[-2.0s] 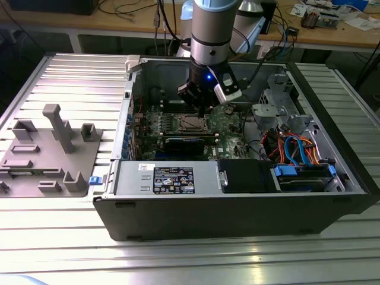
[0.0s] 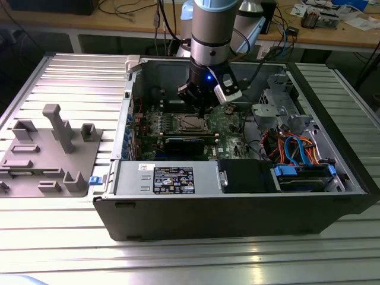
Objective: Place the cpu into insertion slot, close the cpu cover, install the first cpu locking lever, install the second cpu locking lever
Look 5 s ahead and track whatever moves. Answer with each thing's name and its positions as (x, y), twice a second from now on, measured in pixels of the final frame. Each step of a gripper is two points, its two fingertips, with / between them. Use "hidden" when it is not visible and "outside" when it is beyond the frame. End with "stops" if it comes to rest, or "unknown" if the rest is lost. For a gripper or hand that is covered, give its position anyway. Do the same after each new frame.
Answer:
gripper: (202, 117)/(201, 117) (201, 117)/(201, 117) (201, 117)/(201, 117) (201, 118)/(201, 118) (201, 118)/(201, 118) (201, 118)/(201, 118) (201, 118)/(201, 118) (200, 119)/(200, 119) (199, 121)/(199, 121) (199, 122)/(199, 122) (197, 124)/(197, 124)

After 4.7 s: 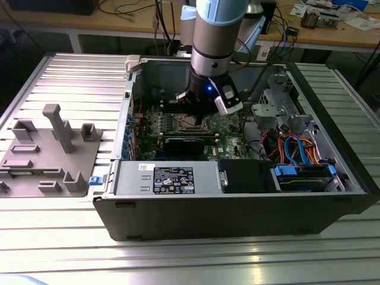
metal cpu locking lever: (200, 126) (199, 127) (197, 128) (196, 128) (195, 129) (193, 130) (193, 130) stops
gripper: (199, 123)/(199, 123) (196, 124)/(196, 124) (192, 125)/(192, 125) (190, 127)/(190, 127) (187, 128)/(187, 128) (185, 129)/(184, 129) (183, 130)/(183, 130) (183, 131)/(182, 131) (183, 131)/(182, 131) (180, 132)/(180, 132) (180, 133)/(180, 133)

